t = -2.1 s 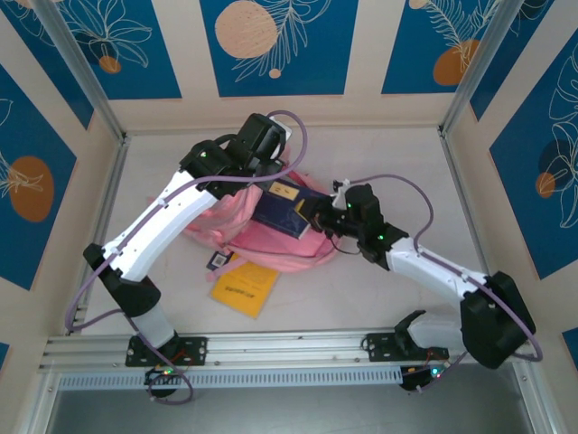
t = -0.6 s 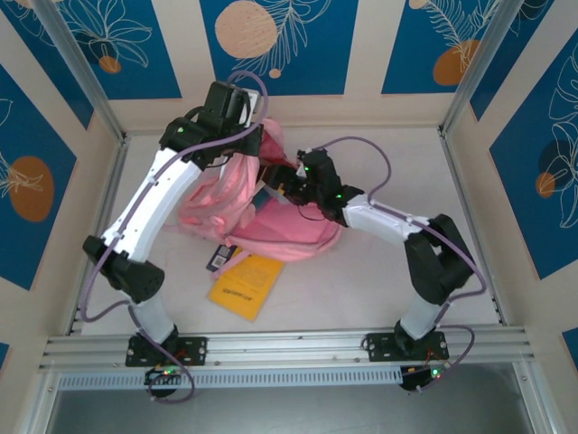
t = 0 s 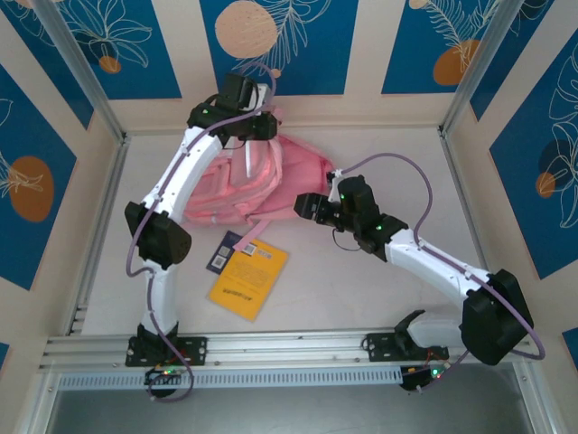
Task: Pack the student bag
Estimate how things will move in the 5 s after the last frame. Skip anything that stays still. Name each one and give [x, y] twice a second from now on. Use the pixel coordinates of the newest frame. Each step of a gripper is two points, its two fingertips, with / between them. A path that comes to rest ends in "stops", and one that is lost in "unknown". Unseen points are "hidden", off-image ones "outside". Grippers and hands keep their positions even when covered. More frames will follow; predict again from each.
yellow book: [248, 278] [248, 278] [248, 278] [248, 278] [259, 277] [272, 268] [277, 262] [277, 262] [272, 225] [270, 212] [269, 199]
navy book with white QR codes: [244, 267] [244, 267] [244, 267] [244, 267] [248, 265] [254, 259] stops
robot's left gripper: [267, 128]/[272, 128] [233, 187]/[254, 185] [207, 260]/[231, 253] [221, 271]/[242, 264] [234, 272]/[252, 264] [253, 275]/[271, 269] [264, 261]/[273, 258] [272, 261]/[274, 260] [264, 223]/[266, 221] [251, 197]/[252, 194] [257, 195]/[258, 193]
robot's right gripper: [296, 201]/[311, 204] [301, 231]/[316, 230] [295, 275]/[308, 273] [284, 289]/[294, 288] [278, 281]/[284, 282] [293, 264]/[298, 265] [294, 265]/[299, 266] [295, 266]/[299, 267] [304, 242]/[320, 246] [295, 209]/[302, 222] [292, 198]/[293, 213]

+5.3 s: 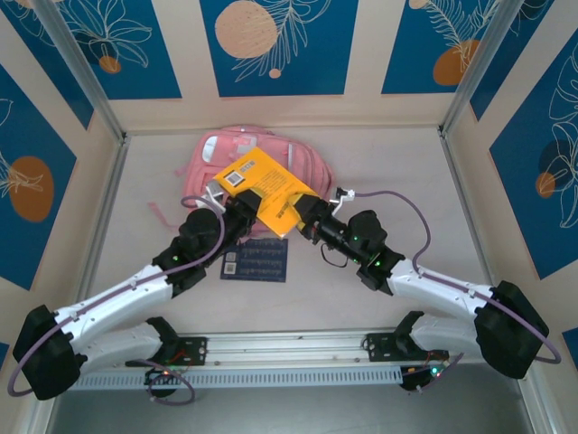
pink backpack: [258, 181] [258, 181] [258, 181] [258, 181] [258, 181] [260, 181] [276, 184] [284, 186] [287, 185] [290, 184] [290, 197]
yellow book: [268, 191] [312, 201] [351, 228] [358, 236] [356, 238] [355, 238] [349, 241] [347, 245] [346, 245] [345, 235] [339, 217]
robot's left gripper: [261, 195]/[262, 193] [252, 195]/[261, 185] [286, 155]/[304, 152] [292, 174]/[305, 173] [279, 165]/[294, 165] [289, 171]/[302, 170] [312, 170]/[312, 170] [318, 169]/[318, 169] [303, 148]/[303, 148] [297, 143]/[297, 143] [296, 144]/[296, 144]
robot's right gripper: [290, 198]/[290, 207] [325, 209]/[326, 211] [368, 238]/[370, 240] [373, 243]/[376, 245] [368, 244]/[370, 246] [368, 243]/[370, 245] [363, 247]/[365, 249] [356, 248]/[359, 250] [362, 249]/[364, 250] [363, 242]/[365, 242] [361, 232]/[364, 233]

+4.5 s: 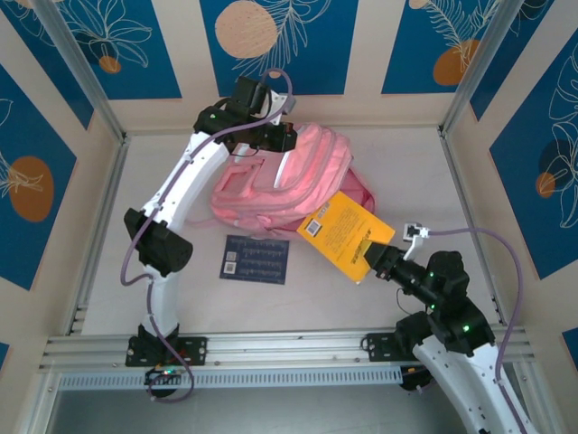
pink backpack: [290, 184] [290, 197] [290, 207] [291, 210] [292, 211] [291, 211] [289, 212] [289, 212] [288, 212] [288, 208] [287, 201]
yellow book: [345, 235] [339, 217] [334, 198] [332, 191] [333, 193] [333, 206] [331, 221] [314, 213] [296, 203] [268, 187] hidden
robot's left gripper: [297, 143]/[297, 143] [296, 144]/[296, 144] [295, 169]/[306, 174] [309, 182]/[330, 202] [324, 189]/[335, 200] [322, 185]/[322, 185] [299, 160]/[299, 160] [298, 159]/[298, 159] [299, 159]/[299, 159] [305, 154]/[305, 154] [298, 140]/[298, 140]
robot's right gripper: [363, 242]/[365, 242] [361, 232]/[364, 233] [348, 200]/[349, 203] [349, 199]/[349, 202] [350, 201]/[350, 204] [352, 210]/[352, 212] [348, 226]/[349, 228] [330, 217]/[331, 220] [311, 209]/[313, 212] [286, 187]/[289, 192] [280, 170]/[291, 182]

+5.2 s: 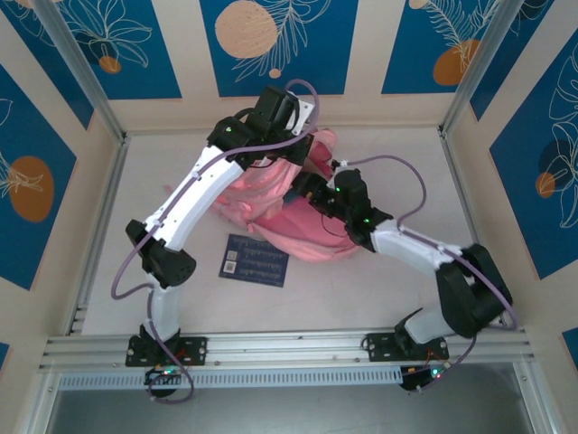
navy book with white QR codes: [254, 259] [254, 259] [254, 259] [254, 259] [253, 260] [252, 263] [251, 278] [251, 278] [245, 281] stops
robot's left gripper: [306, 145]/[306, 145] [326, 172]/[339, 175] [261, 178]/[290, 183] [211, 255]/[238, 245] [212, 270]/[234, 257] [211, 279]/[233, 265] [212, 283]/[233, 269] [220, 285]/[235, 276] [220, 286]/[233, 278] [220, 286]/[233, 278] [220, 284]/[239, 272]
robot's right gripper: [294, 178]/[306, 188] [354, 217]/[366, 222] [339, 241]/[351, 240] [280, 270]/[280, 270] [272, 261]/[273, 261] [270, 268]/[271, 268] [263, 281]/[271, 276] [268, 273]/[279, 268] [260, 278]/[269, 275] [257, 274]/[260, 274] [264, 270]/[264, 270]

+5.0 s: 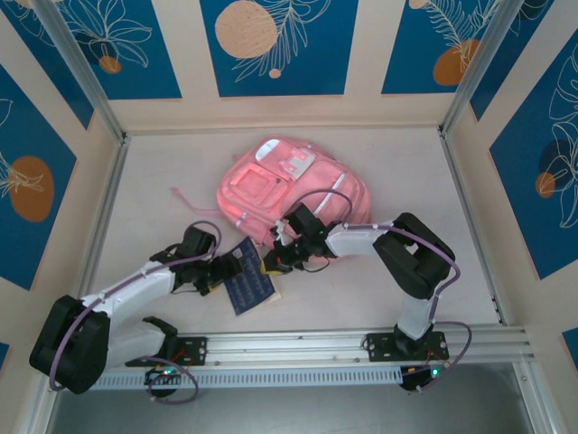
navy book with white QR codes: [245, 277] [247, 272] [249, 268] [243, 261] [240, 256] [234, 230] [233, 194] [242, 183] [259, 188] [269, 193] [265, 199]
robot's left gripper: [220, 284]/[239, 272] [222, 284]/[240, 271] [233, 277]/[242, 266] [233, 264]/[240, 256] [230, 257]/[232, 255] [225, 224]/[226, 223] [221, 185]/[222, 184] [229, 184]/[229, 182] [234, 192]/[239, 181] [252, 194]/[255, 190] [246, 197]/[247, 195]
robot's right gripper: [264, 270]/[264, 270] [261, 262]/[262, 262] [260, 258]/[260, 258] [263, 259]/[263, 259] [264, 257]/[276, 265] [259, 236]/[274, 242] [258, 202]/[265, 215] [243, 194]/[244, 199] [267, 197]/[267, 198] [279, 207]/[279, 208] [282, 206]/[283, 211]

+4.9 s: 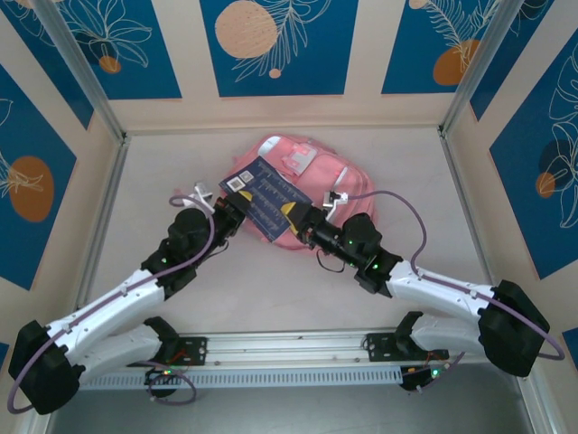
pink backpack: [300, 194] [300, 194] [300, 194] [300, 194] [300, 194] [299, 195] [296, 203] [291, 213] stops
navy book with white QR codes: [266, 199] [263, 200] [299, 192] [337, 189] [381, 205] [398, 211] [391, 213] [355, 219] [339, 215] stops
robot's left gripper: [247, 196]/[248, 194] [245, 197]/[245, 196] [247, 199]/[248, 198] [286, 183]/[306, 179] [325, 189]/[344, 194] [338, 202]/[338, 202] [309, 189]/[309, 189] [294, 195]/[294, 195] [283, 203]/[296, 209] [297, 212]/[314, 231] [307, 220]/[320, 238]
robot's right gripper: [283, 207]/[284, 212] [278, 208]/[278, 211] [281, 209]/[282, 210] [352, 198]/[354, 199] [402, 222]/[404, 223] [404, 223]/[407, 224] [400, 224]/[402, 225] [359, 232]/[361, 233] [351, 220]/[351, 221] stops

